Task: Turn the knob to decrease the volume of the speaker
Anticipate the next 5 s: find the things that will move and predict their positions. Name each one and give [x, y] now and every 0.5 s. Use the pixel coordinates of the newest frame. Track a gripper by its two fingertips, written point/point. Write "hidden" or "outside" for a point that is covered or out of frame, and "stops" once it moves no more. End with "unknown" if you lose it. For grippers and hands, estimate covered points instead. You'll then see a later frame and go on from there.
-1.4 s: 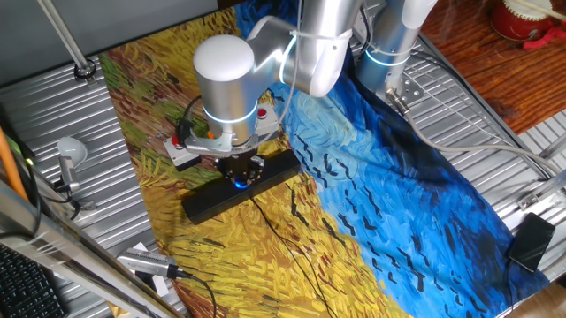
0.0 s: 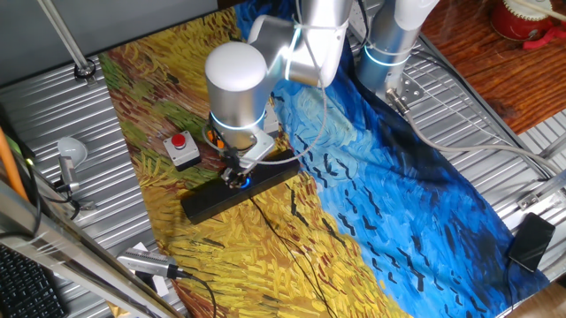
gripper: [245, 178]/[239, 184] [245, 178]/[239, 184] [246, 177]/[238, 185] [251, 174]/[233, 187] [252, 177]/[231, 184] [251, 179]/[229, 181] [248, 180]/[225, 177] [246, 182]/[226, 173] stops

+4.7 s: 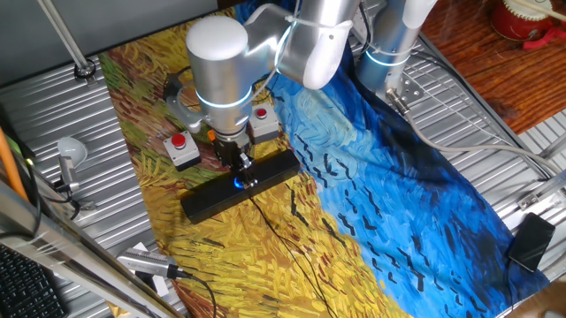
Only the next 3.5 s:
small red drum: [522, 16] [522, 16] [522, 16] [521, 16] [521, 17] [520, 18] [510, 31] [501, 45]
wooden drumstick: [541, 9] [541, 9] [541, 9] hidden hidden hidden hidden [543, 21]
gripper: [247, 184]/[226, 165] [245, 183]/[228, 170] [241, 179]/[233, 173] [237, 176]/[234, 174] [231, 153]/[231, 153] [223, 133]/[223, 133] [222, 134]/[222, 134] [214, 115]/[214, 115]

